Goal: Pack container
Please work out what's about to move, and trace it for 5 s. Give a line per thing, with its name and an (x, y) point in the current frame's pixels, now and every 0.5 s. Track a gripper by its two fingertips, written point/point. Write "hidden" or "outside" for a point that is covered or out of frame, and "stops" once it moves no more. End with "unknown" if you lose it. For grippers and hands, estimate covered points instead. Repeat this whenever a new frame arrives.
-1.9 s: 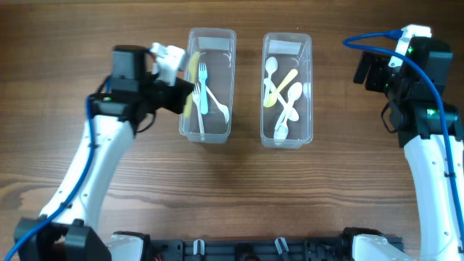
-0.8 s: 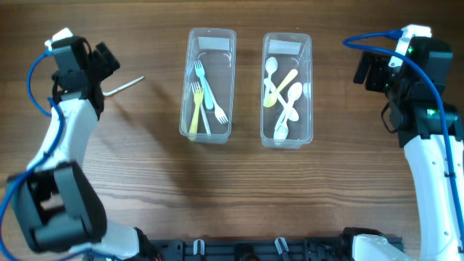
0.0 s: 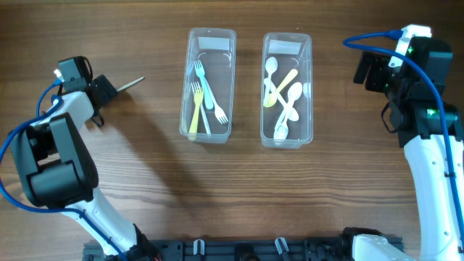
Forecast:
white plastic fork: (118, 90) (120, 96) (121, 103) (123, 105) (123, 105) (129, 105) (134, 106) (134, 106) (135, 106) (136, 106) hidden
robot's left gripper: (80, 109)/(106, 91) (89, 125)/(115, 104) (67, 96)/(98, 75) (68, 130)/(96, 108) (75, 135)/(102, 114) (87, 135)/(114, 116) (88, 131)/(117, 113) (127, 105)/(157, 105) (132, 113)/(148, 115) (141, 115)/(142, 116) (148, 69)/(148, 70)

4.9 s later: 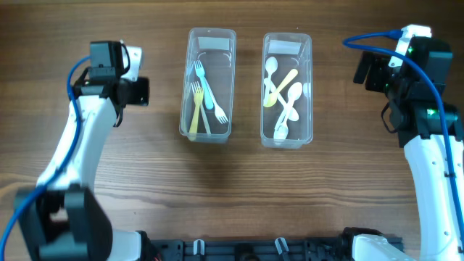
robot's left gripper: (139, 88)/(139, 88) (198, 71)/(203, 73) (145, 57)/(183, 60) (81, 68)/(120, 58) (81, 68)/(120, 58) (81, 68)/(120, 59) (81, 68)/(120, 59) (81, 68)/(120, 59) (81, 68)/(120, 58) (10, 90)/(75, 76) (64, 155)/(120, 152)
robot's right gripper: (364, 57)/(407, 63) (364, 57)/(407, 63) (364, 57)/(407, 63) (364, 57)/(407, 63) (370, 55)/(416, 61) (436, 151)/outside (343, 129)/(384, 130) (335, 132)/(374, 132) stops

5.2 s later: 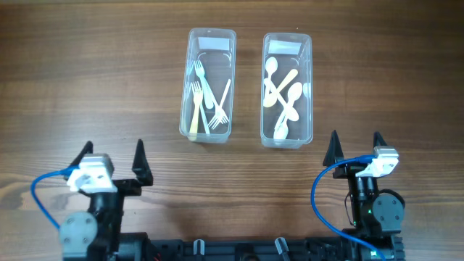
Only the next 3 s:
robot's left gripper: (92, 142)/(139, 141) (118, 148)/(157, 148) stops

